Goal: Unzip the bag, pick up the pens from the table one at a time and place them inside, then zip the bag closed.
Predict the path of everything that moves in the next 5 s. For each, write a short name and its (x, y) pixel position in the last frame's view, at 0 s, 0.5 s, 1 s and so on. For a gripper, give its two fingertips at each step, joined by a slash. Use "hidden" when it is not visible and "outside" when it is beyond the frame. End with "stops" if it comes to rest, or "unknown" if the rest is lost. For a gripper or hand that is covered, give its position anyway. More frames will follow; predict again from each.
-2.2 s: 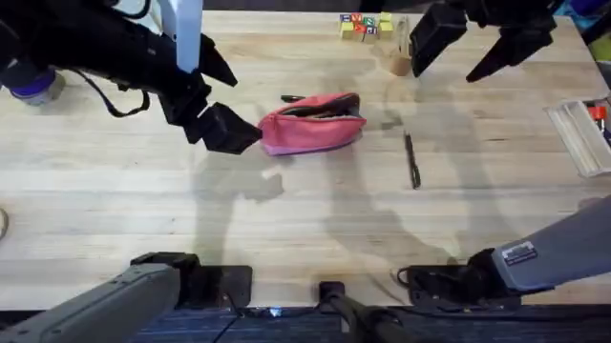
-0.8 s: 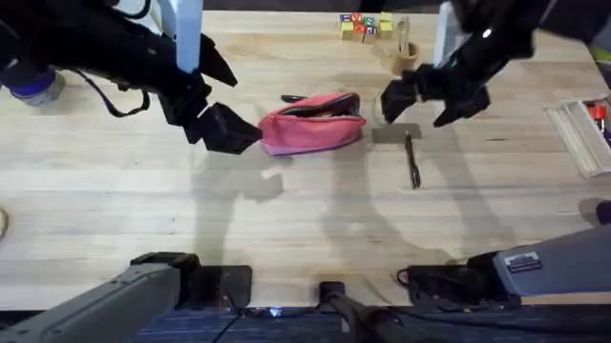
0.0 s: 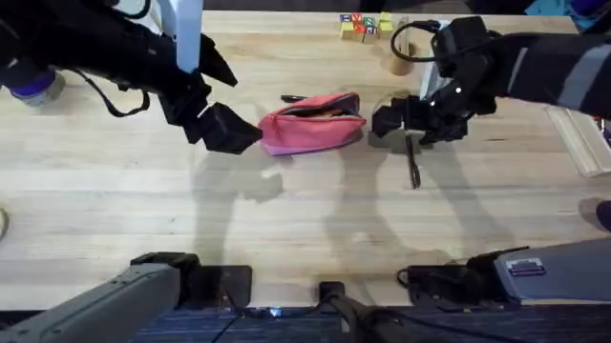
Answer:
black pen: (411, 159) (411, 158) (410, 157) (395, 136) (381, 116) (367, 106) (353, 99) (347, 97) (338, 103) (330, 106) (325, 108)
robot's right gripper: (382, 134)/(420, 139) (396, 137)/(418, 139) (412, 138)/(412, 138) (403, 132)/(403, 132) (393, 90)/(393, 90) (385, 86)/(385, 86) (378, 84)/(378, 85) (367, 88)/(367, 88) (359, 97)/(359, 97) (352, 101)/(352, 101) (350, 102)/(350, 103)

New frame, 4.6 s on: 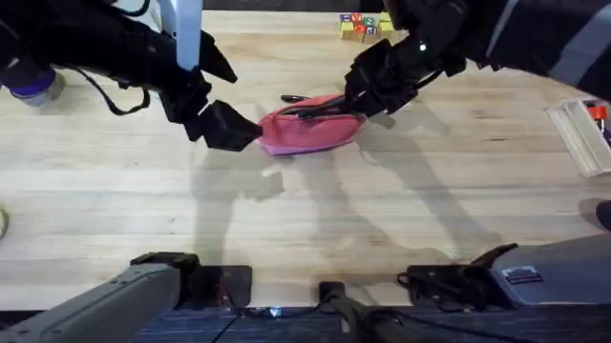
black pen: (329, 107) (324, 109) (320, 103) (318, 105) (315, 107) hidden hidden hidden hidden hidden hidden
robot's right gripper: (352, 101)/(352, 101) (347, 105)/(348, 105) (344, 113)/(344, 113) (341, 112)/(341, 112) (348, 107)/(348, 107) (331, 107)/(331, 107) (320, 86)/(340, 125) (317, 86)/(341, 123) (295, 25)/(345, 45) (318, 39)/(367, 23) (323, 35)/(368, 12)

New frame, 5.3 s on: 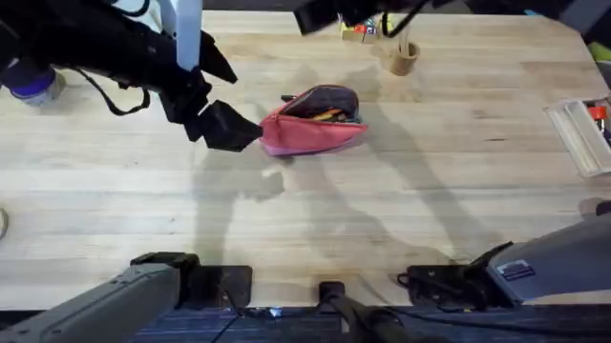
robot's right gripper: (308, 16)/outside (304, 4)/outside (287, 58)/(319, 35) (287, 90)/(313, 69) (287, 102)/(312, 84) (285, 99)/(310, 82) (289, 103)/(314, 85) (293, 105)/(317, 89) (304, 97)/(314, 91) (309, 92)/(309, 92) (310, 85)/(310, 85)

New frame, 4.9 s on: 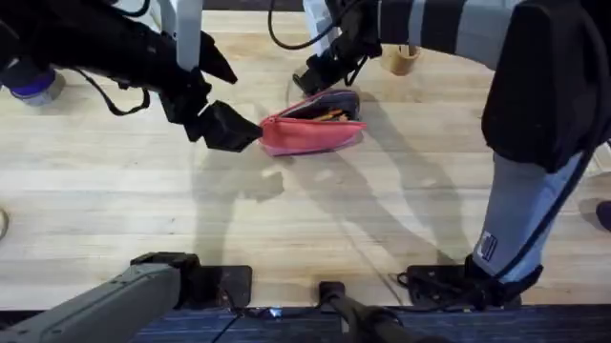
black pen: (313, 94) (320, 75) (326, 56) (335, 43) (348, 66) (362, 92) (367, 98) (353, 104) hidden hidden hidden
robot's right gripper: (309, 87)/(309, 87) (319, 74)/(319, 74) (322, 52)/(322, 52) (337, 24)/(337, 24) (343, 73)/(343, 73) (355, 92)/(355, 92) (361, 96)/(361, 96) (350, 100)/(350, 100) (325, 111)/(325, 111) (305, 123)/(305, 123) (311, 144)/(297, 108)

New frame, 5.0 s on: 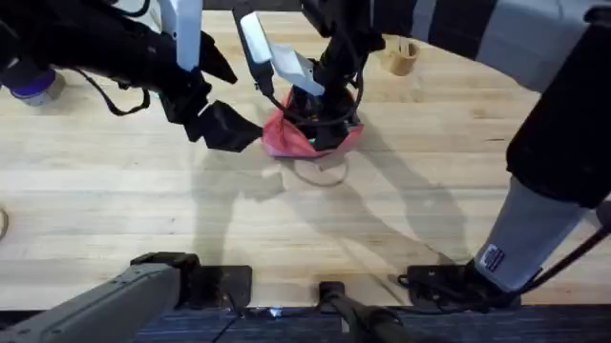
robot's left gripper: (238, 81)/(261, 125) (238, 81)/(261, 125) (238, 81)/(261, 125) (238, 84)/(261, 128) (227, 87)/(254, 127) (200, 103)/(229, 148) (206, 120)/(233, 159) (211, 126)/(235, 162) stops
robot's right gripper: (311, 144)/(297, 108) (320, 154)/(306, 120) (326, 151)/(309, 113) (332, 130)/(330, 76) (330, 126)/(336, 73) (339, 121)/(347, 67) (341, 118)/(354, 66) (318, 118)/(342, 77) (267, 84)/(322, 83) (249, 71)/(309, 93) (233, 87)/(299, 108)

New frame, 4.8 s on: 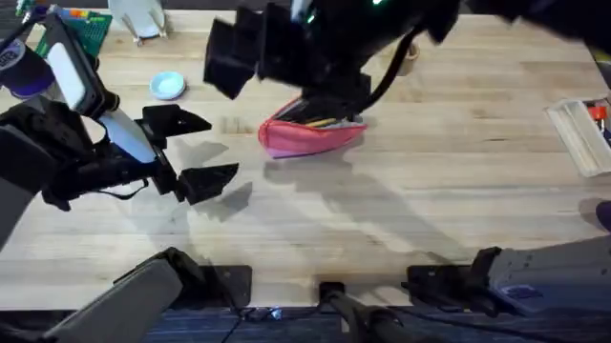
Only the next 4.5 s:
robot's right gripper: (238, 88)/(303, 107) (242, 95)/(301, 119) (231, 109)/(288, 131) (226, 109)/(279, 129) (229, 121)/(276, 137) (243, 121)/(273, 132) (260, 125)/(266, 127) (263, 126)/(263, 126) (260, 109)/(260, 109) (264, 100)/(264, 100)

